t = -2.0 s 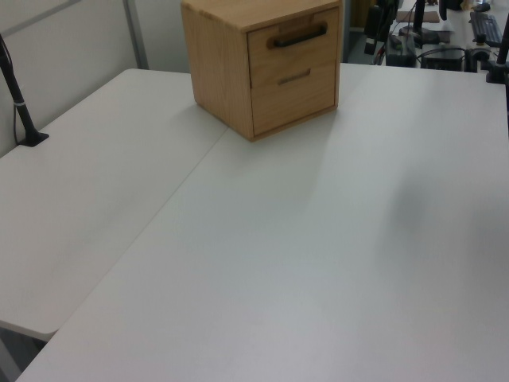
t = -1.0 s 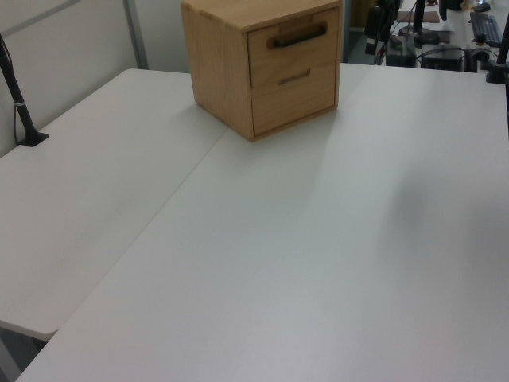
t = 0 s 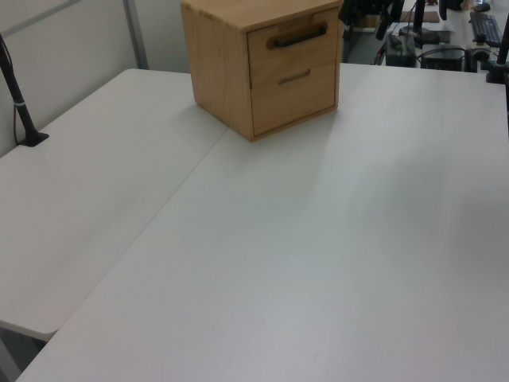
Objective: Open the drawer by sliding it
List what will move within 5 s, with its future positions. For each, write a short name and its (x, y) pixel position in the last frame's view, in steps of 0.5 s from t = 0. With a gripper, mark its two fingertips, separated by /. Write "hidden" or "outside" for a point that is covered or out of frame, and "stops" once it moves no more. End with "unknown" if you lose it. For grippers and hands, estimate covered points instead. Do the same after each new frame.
wooden drawer with black handle: (293, 47) (293, 47) (293, 47) (293, 47) (293, 47) (293, 47) (295, 48) (298, 50) (303, 54) (307, 55) (308, 56)
gripper: (377, 40)/(346, 41) (357, 34)/(331, 21) (329, 35)/(315, 22) (318, 41)/(305, 25) (313, 43)/(306, 35) (311, 40)/(307, 35) (313, 40)/(309, 36) (318, 41)/(314, 38) (327, 45)/(322, 42) (328, 47)/(325, 46) (329, 54)/(328, 53)

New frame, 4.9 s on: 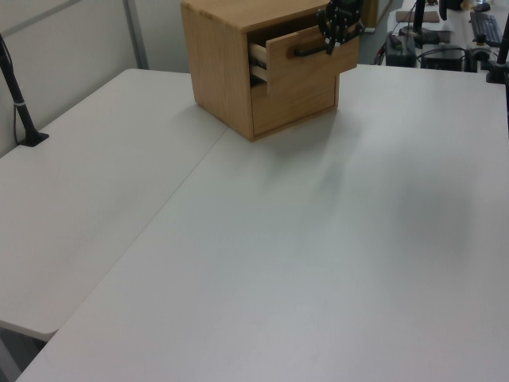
gripper: (329, 53)/(329, 53) (338, 49)/(323, 43) (341, 49)/(326, 42) (341, 51)/(327, 44) (338, 49)/(326, 42) (332, 46)/(326, 43) (331, 45)/(327, 42) (335, 47)/(331, 44) (344, 49)/(339, 47) (358, 54)/(341, 48) (377, 40)/(343, 31)

